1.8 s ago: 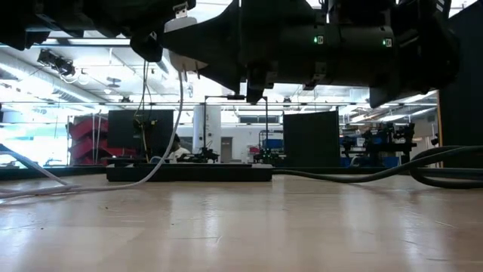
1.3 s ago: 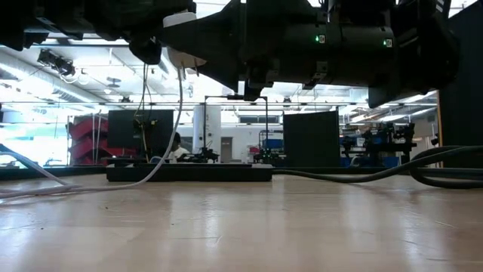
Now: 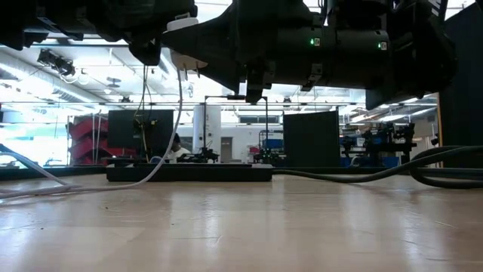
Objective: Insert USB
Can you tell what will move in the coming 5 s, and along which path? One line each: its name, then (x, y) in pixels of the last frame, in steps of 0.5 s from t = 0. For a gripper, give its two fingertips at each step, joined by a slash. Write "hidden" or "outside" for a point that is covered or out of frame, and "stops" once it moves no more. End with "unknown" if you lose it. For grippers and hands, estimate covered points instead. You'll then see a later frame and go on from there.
white USB wall charger: (186, 45) (188, 43) (190, 41) (189, 36) (183, 43) (180, 58) (179, 59) (179, 59) (179, 57) (179, 55) (179, 53)
robot's left gripper: (195, 16)/(194, 15) (195, 19)/(194, 18) (196, 18)/(196, 17) (196, 21)/(195, 21) (195, 30)/(194, 29) (194, 35)/(193, 34) (194, 35)/(194, 34) (195, 31)/(195, 30) stops
robot's right gripper: (166, 39)/(173, 51) (166, 31)/(174, 43) (172, 25)/(179, 40) (174, 30)/(181, 44) (159, 45)/(168, 56) (156, 62)/(165, 71) (155, 65)/(164, 73) (155, 56)/(164, 66) (156, 46)/(165, 57) stops

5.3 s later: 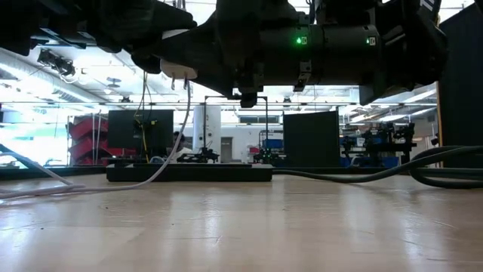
robot's left gripper: (194, 33)/(191, 29) (196, 34)/(193, 30) (198, 40)/(191, 27) (201, 46)/(194, 30) (202, 53)/(194, 34) (189, 40)/(177, 18) (189, 37)/(182, 14) (193, 39)/(187, 17) (188, 24)/(187, 21) (186, 23)/(186, 23) (183, 32)/(183, 32)

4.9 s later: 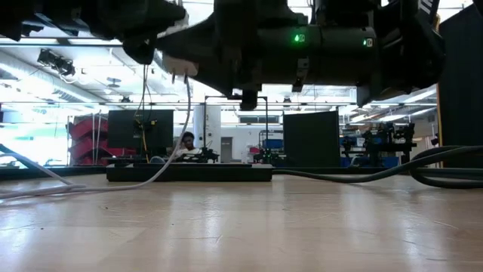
white USB wall charger: (181, 51) (177, 56) (175, 60) (176, 82) (178, 108) (185, 130) (192, 150) (212, 162) (240, 167) (245, 177) (241, 177)
pale braided USB cable: (149, 181) (149, 181) (149, 181) (146, 183) (146, 184) (150, 186) (154, 188) (155, 190) (152, 192) stops
robot's left gripper: (184, 26)/(184, 26) (184, 42)/(184, 42) (181, 37)/(181, 37) (181, 49)/(181, 49) (182, 46)/(182, 46) outside outside (182, 35)/(182, 35) (188, 44)/(188, 44) (185, 55)/(185, 55) (185, 55)/(185, 55)
robot's right gripper: (159, 44)/(168, 57) (155, 47)/(161, 61) (153, 40)/(159, 55) (152, 84)/(160, 93) (159, 124)/(167, 128) outside/(147, 11) (157, 75)/(152, 96) (192, 186)/(198, 195) (236, 186)/(242, 187) (245, 190)/(258, 193) (244, 169)/(254, 159)

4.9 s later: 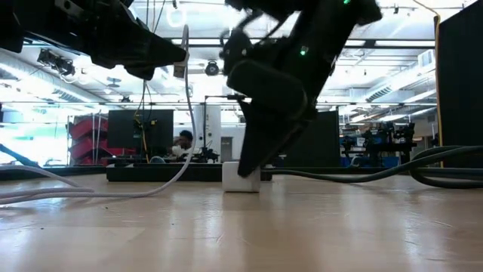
white USB wall charger: (241, 177) (240, 176) (239, 175) (233, 174) (270, 175) (279, 175) (279, 175) (276, 175) (259, 176) (254, 176) (252, 176)
robot's right gripper: (244, 176)/(257, 171) (241, 156)/(243, 143) (241, 176)/(237, 165) (235, 179)/(231, 169) (238, 187)/(235, 179) (231, 158)/(227, 150) (283, 150)/(272, 140) (298, 178)/(289, 166) (271, 177)/(267, 166) (269, 173)/(256, 159) (256, 169)/(242, 157)

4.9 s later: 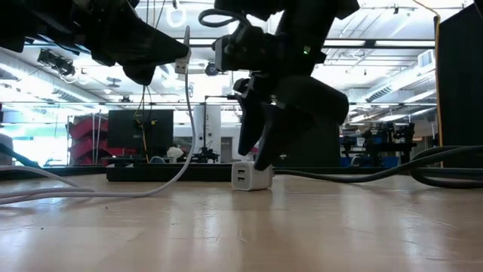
white USB wall charger: (252, 176) (252, 176) (249, 175) (201, 142) (152, 55) (164, 1) (165, 2) (174, 2) hidden hidden hidden
pale braided USB cable: (151, 193) (151, 193) (151, 192) (147, 188) (140, 182) (141, 183) (142, 187) (143, 189) (142, 189) (142, 187) (141, 183)
robot's left gripper: (187, 52)/(187, 52) (186, 53)/(186, 53) (187, 51)/(187, 51) outside outside outside outside outside outside outside outside
robot's right gripper: (257, 168)/(242, 155) (256, 188)/(242, 176) (251, 185)/(246, 179) (191, 154)/(190, 156) (152, 4)/(146, 24) outside outside outside outside outside outside

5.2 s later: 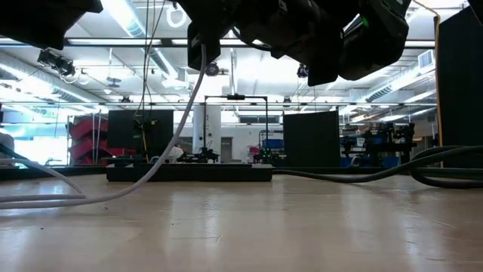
white USB wall charger: hidden hidden hidden hidden hidden hidden hidden (182, 30) (183, 118) (185, 137) (189, 162)
pale braided USB cable: (140, 181) (141, 183) (140, 180) (140, 182) (139, 184) (139, 183) (139, 185) (141, 194) (125, 206) (101, 202) (100, 202)
robot's left gripper: outside outside outside outside outside outside outside outside outside outside (110, 19)/(110, 19)
robot's right gripper: outside outside outside outside outside outside outside outside (168, 96)/(163, 115) (169, 113)/(165, 129) (170, 148)/(172, 156)

